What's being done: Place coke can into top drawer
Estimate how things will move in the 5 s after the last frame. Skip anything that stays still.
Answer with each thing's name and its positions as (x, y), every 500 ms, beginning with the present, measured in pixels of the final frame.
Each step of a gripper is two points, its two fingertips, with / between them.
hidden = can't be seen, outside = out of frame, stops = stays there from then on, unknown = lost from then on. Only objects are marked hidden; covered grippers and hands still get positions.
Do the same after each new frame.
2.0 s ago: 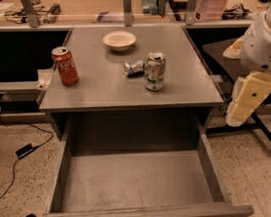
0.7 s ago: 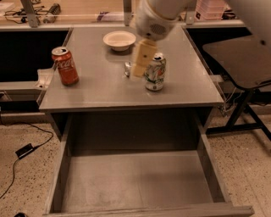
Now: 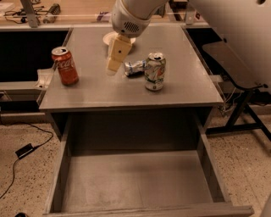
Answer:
red coke can: (65, 66) (65, 66) (65, 66) (65, 66) (65, 66) (65, 66) (64, 67) (58, 65) (51, 59) (57, 88) (59, 98)
robot gripper with yellow fingers: (111, 73)/(113, 19) (97, 63)/(103, 12) (81, 55)/(94, 8) (65, 54)/(83, 11) (50, 63)/(69, 25) (48, 68)/(65, 38) (49, 66)/(57, 49) (45, 66)/(47, 48) (41, 70)/(35, 42) (52, 100)/(40, 74) (55, 110)/(41, 85)

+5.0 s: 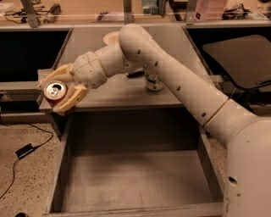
red coke can: (59, 98) (58, 99) (54, 105) (69, 131) (70, 136) (77, 161) (84, 186) (83, 182) (92, 177) (101, 171) (104, 170)
robot gripper with yellow fingers: (55, 110)/(41, 85) (53, 111)/(41, 84) (43, 116)/(38, 84) (57, 143)/(54, 110) (58, 146)/(56, 115) (65, 171)/(64, 142) (72, 196)/(72, 169) (70, 193)/(71, 166) (81, 187)/(82, 160) (91, 181)/(91, 155) (95, 179)/(94, 154)

